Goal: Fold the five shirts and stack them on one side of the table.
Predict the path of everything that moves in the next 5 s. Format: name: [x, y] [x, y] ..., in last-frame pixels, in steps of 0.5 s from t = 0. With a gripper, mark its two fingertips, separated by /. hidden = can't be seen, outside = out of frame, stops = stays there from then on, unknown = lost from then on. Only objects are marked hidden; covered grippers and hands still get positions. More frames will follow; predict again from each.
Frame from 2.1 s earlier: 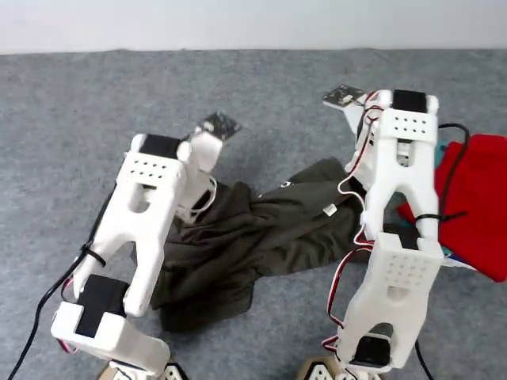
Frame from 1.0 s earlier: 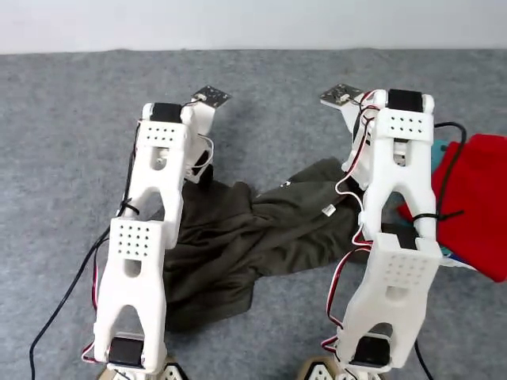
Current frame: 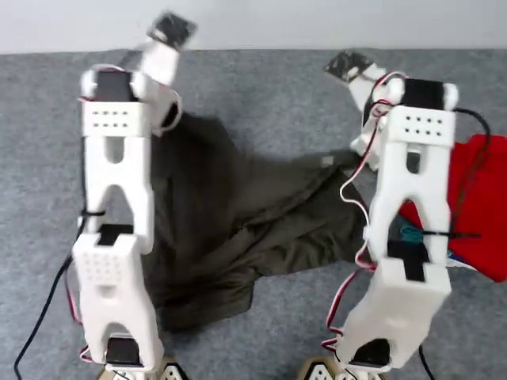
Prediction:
dark olive printed T-shirt: [239, 218] [227, 162] [218, 149] [229, 184] [238, 203] [246, 184] [249, 175] [250, 190] [254, 213] [254, 223] [253, 225]
left gripper: [151, 128]/[156, 127] [71, 66]/[79, 64] [7, 59]/[15, 56] [2, 96]/[4, 93] [67, 98]/[71, 96] [122, 65]/[128, 63] [131, 62]/[137, 61] [136, 104]/[142, 103] [145, 178]/[150, 177] [148, 246]/[153, 245] [146, 265]/[156, 264]
right gripper: [369, 162]/[375, 161] [426, 104]/[434, 102] [476, 101]/[486, 101] [477, 147]/[487, 146] [428, 170]/[436, 169] [389, 132]/[396, 130] [380, 117]/[387, 116] [375, 146]/[381, 145] [375, 187]/[382, 187] [381, 209]/[387, 209] [384, 215]/[398, 217]

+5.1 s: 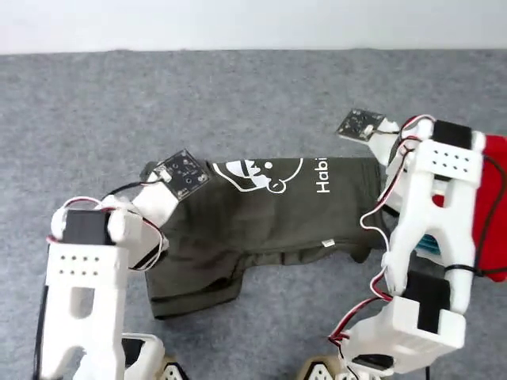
dark olive printed T-shirt: [253, 226] [253, 226] [253, 226] [253, 226] [253, 226] [253, 226] [253, 226] [253, 226] [253, 226] [258, 218] [264, 210]
left gripper: [146, 266]/[156, 265] [141, 260]/[157, 261] [127, 260]/[144, 260] [106, 264]/[123, 261] [86, 271]/[101, 267] [65, 277]/[80, 273] [25, 310]/[40, 306] stops
right gripper: [385, 216]/[400, 218] [354, 208]/[372, 207] [344, 218]/[363, 215] [347, 240]/[366, 235] [328, 232]/[346, 227] [309, 225]/[326, 218] [221, 275]/[234, 264] [189, 309]/[195, 289] [184, 299]/[187, 293] [186, 267]/[190, 261] [203, 227]/[207, 222]

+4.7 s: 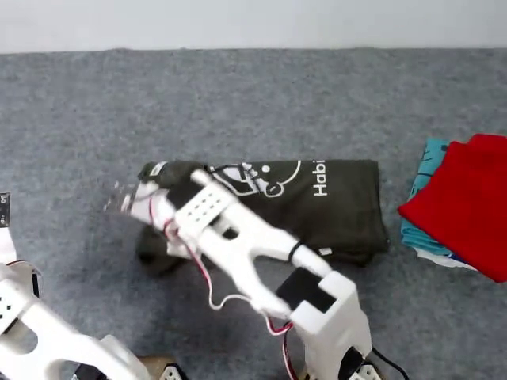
left gripper: [25, 310]/[40, 306] [25, 310]/[40, 306] [25, 310]/[40, 306] [26, 310]/[40, 306] [30, 307]/[44, 303] [34, 304]/[48, 301] stops
right gripper: [187, 254]/[191, 249] [207, 214]/[213, 208] [199, 203]/[209, 193] [187, 224]/[195, 215] [205, 229]/[213, 222] [224, 234]/[232, 229] [251, 199]/[259, 195] [312, 232]/[322, 229] [353, 255]/[367, 253] [363, 248]/[381, 246] [367, 229]/[382, 227]

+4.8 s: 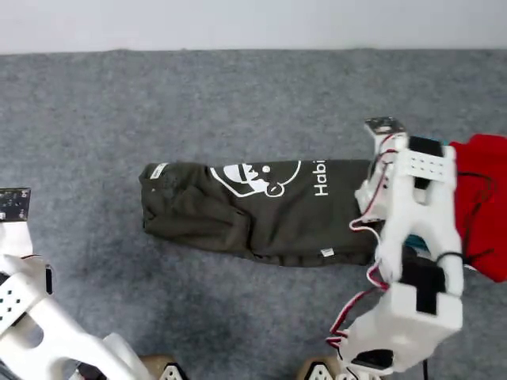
dark olive printed T-shirt: [265, 211] [264, 211] [249, 211] [220, 208] [206, 204] [206, 204] [207, 204] [207, 204] [206, 206] stops
left gripper: [37, 306]/[52, 302] [37, 306]/[52, 302] [37, 306]/[52, 302] [37, 306]/[52, 302] [46, 310]/[60, 307] [48, 311]/[62, 308] [43, 314]/[57, 310] [36, 319]/[51, 314] stops
right gripper: [368, 230]/[388, 228] [365, 227]/[374, 226] [326, 210]/[332, 208] [241, 208]/[246, 204] [179, 215]/[185, 211] [164, 211]/[176, 199] [172, 222]/[178, 215] [159, 233]/[165, 226] [166, 214]/[173, 203] [161, 227]/[168, 217] [157, 240]/[163, 230]

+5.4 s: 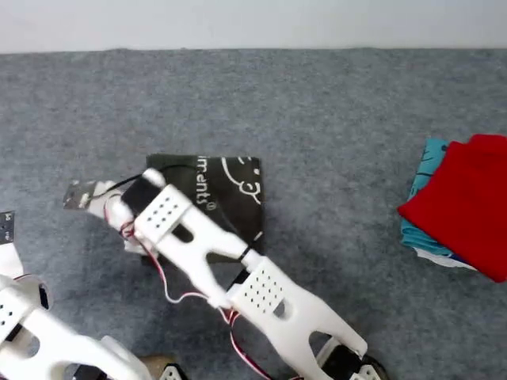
dark olive printed T-shirt: [201, 208] [201, 208] [201, 208] [201, 208] [201, 207] [231, 206] [269, 205] [284, 205] stops
right gripper: [153, 250]/[159, 241] [173, 248]/[180, 240] [193, 246]/[201, 240] [211, 244]/[219, 239] [219, 243]/[226, 237] [259, 225]/[266, 220] [307, 203]/[314, 199] [321, 195]/[329, 192] [313, 197]/[322, 194] [295, 242]/[304, 239] [282, 249]/[291, 244]

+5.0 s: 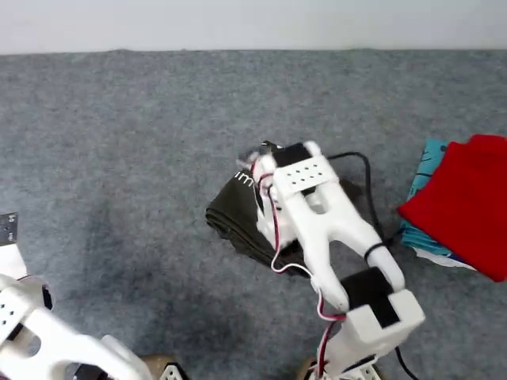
dark olive printed T-shirt: [282, 206] [281, 206] [280, 207] [279, 207] [279, 207] [279, 207] [279, 206] [301, 197] [329, 185] [388, 168] [442, 153]
right gripper: [282, 249]/[291, 244] [272, 241]/[282, 236] [262, 234]/[273, 229] [252, 227]/[264, 222] [270, 226]/[295, 223] [278, 224]/[299, 225] [283, 221]/[297, 226] [306, 211]/[317, 214] [334, 198]/[343, 199] [384, 190]/[392, 192] [428, 184]/[436, 187]

